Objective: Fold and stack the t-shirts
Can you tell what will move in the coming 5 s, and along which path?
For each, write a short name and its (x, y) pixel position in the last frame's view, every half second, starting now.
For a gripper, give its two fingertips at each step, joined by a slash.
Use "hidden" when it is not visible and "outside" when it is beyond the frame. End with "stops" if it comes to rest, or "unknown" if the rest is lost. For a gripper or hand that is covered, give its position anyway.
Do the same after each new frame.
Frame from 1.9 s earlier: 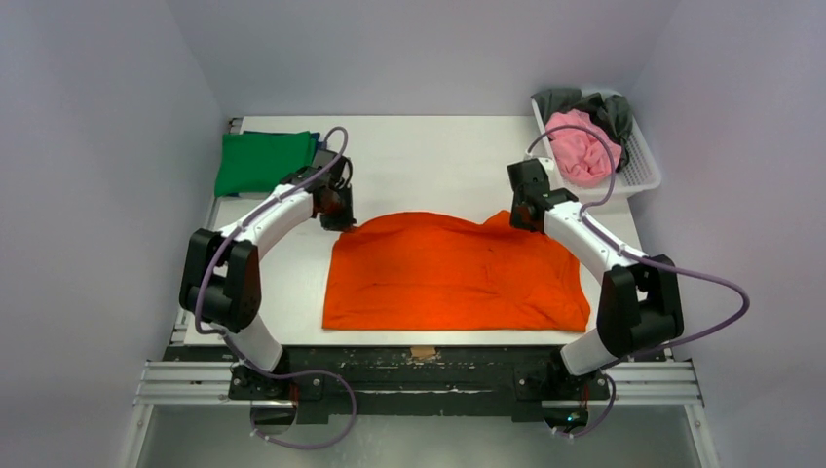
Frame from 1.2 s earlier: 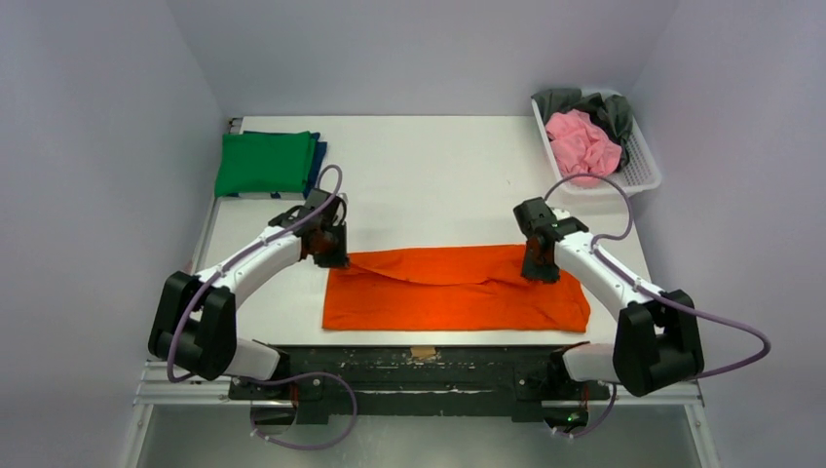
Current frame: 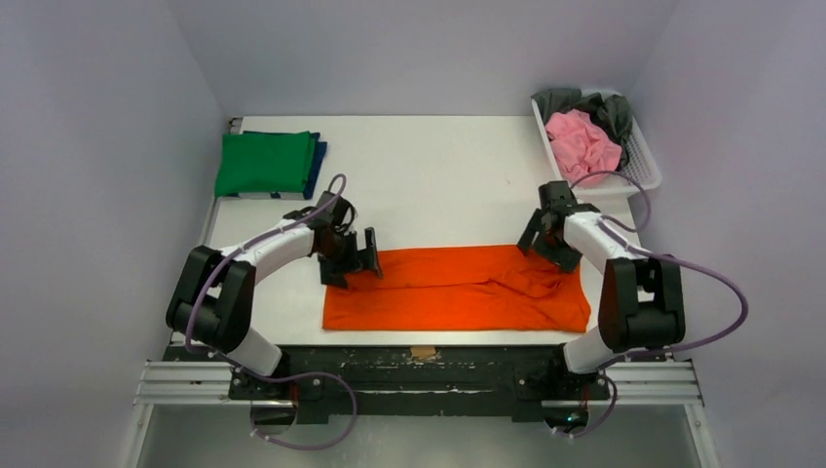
orange t-shirt: (456, 288) (456, 289) (456, 290) (456, 290) (456, 290) (456, 290) (445, 272) (431, 251) (418, 230) (422, 216) (426, 213)
robot's left gripper: (349, 285)/(381, 276) (320, 288)/(356, 280) (333, 266)/(367, 258) (334, 258)/(369, 250) (344, 260)/(378, 251) (345, 277)/(378, 269) (346, 278)/(379, 271) (349, 286)/(381, 278) (366, 289)/(397, 276) (406, 280)/(435, 267) (404, 302)/(437, 295)
robot's right gripper: (526, 253)/(556, 269) (540, 263)/(572, 282) (490, 265)/(519, 274) (475, 317)/(505, 322) (491, 265)/(524, 277) (506, 288)/(540, 302) (507, 268)/(540, 286) (492, 244)/(521, 260) (434, 151)/(456, 163) (418, 127)/(435, 141) (415, 126)/(434, 140)

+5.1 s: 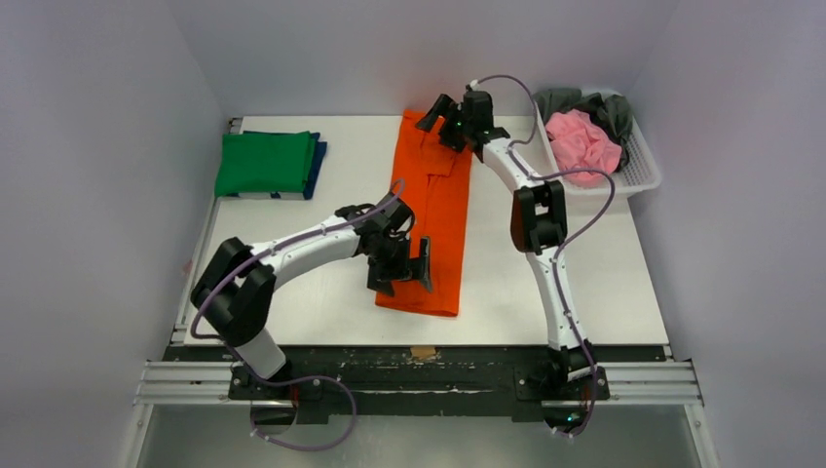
orange t-shirt: (427, 213) (427, 213) (427, 213) (427, 215) (427, 223) (427, 232) (427, 229) (427, 218) (427, 206) stops
robot's left gripper: (396, 294)/(430, 289) (365, 288)/(394, 281) (369, 301)/(386, 297) (382, 300)/(382, 300) (379, 311)/(379, 311) (382, 331)/(382, 331) (393, 289)/(393, 289) (398, 235)/(398, 235) (396, 210)/(396, 210) (394, 205)/(394, 205) (393, 200)/(399, 198)
robot's right gripper: (415, 124)/(436, 138) (439, 196)/(466, 205) (442, 298)/(466, 305) (441, 310)/(457, 315) (452, 321)/(452, 321) (462, 346)/(462, 346) (448, 305)/(448, 305) (452, 241)/(452, 241) (452, 211)/(452, 211) (453, 210)/(453, 210) (452, 203)/(457, 206)

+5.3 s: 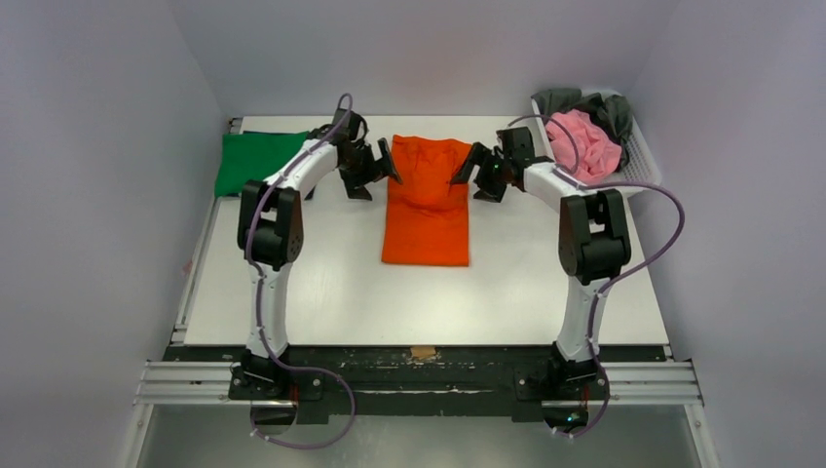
orange t-shirt: (427, 203) (427, 203) (427, 203) (427, 203) (427, 204) (424, 235) (425, 230) (426, 222) stops
robot's left gripper: (375, 197)/(402, 182) (360, 249)/(390, 235) (374, 264)/(393, 255) (387, 261)/(387, 261) (386, 264)/(386, 264) (380, 281)/(380, 281) (376, 225)/(376, 225) (381, 192)/(381, 192) (379, 186)/(383, 185) (367, 201)/(388, 193) (379, 212)/(401, 203)
robot's right gripper: (451, 182)/(471, 195) (455, 227)/(478, 237) (456, 255)/(471, 261) (457, 264)/(466, 268) (462, 271)/(462, 271) (473, 287)/(473, 287) (473, 218)/(473, 218) (471, 195)/(471, 195) (464, 194)/(466, 195) (456, 168)/(477, 177) (429, 229)/(445, 237)

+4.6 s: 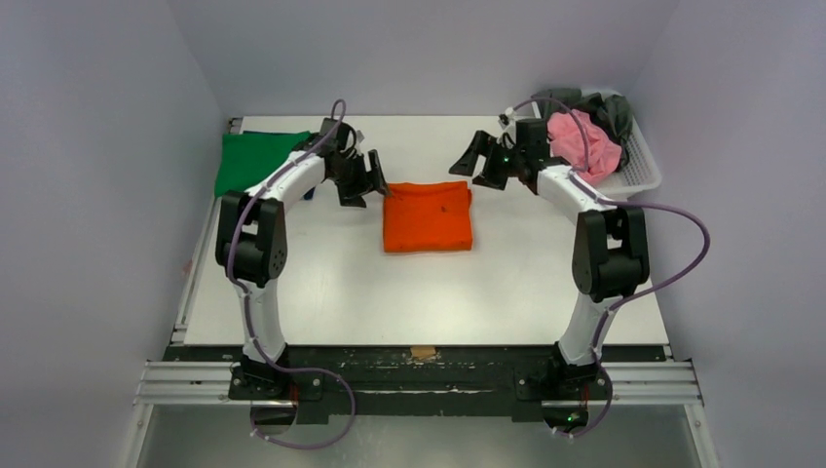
orange t-shirt: (427, 217) (428, 217) (431, 217) (409, 213) (350, 189) (308, 160) (304, 142) (295, 137) (282, 141) (275, 146) (269, 148)
robot's left gripper: (369, 204)/(390, 195) (380, 215)/(401, 205) (399, 214)/(399, 214) (376, 204)/(376, 204) (323, 161)/(323, 161) (293, 126)/(293, 126) (283, 113)/(283, 113) (274, 111)/(274, 111) (262, 122)/(262, 122) (247, 126)/(247, 126) (232, 132)/(232, 132)
robot's right gripper: (450, 172)/(469, 181) (431, 234)/(447, 242) (433, 228)/(450, 235) (456, 194)/(479, 198) (473, 194)/(502, 197) (480, 194)/(509, 197) (483, 195)/(513, 199) (483, 196)/(513, 200) (482, 201)/(511, 207) (484, 203)/(515, 209) (491, 207)/(522, 213)

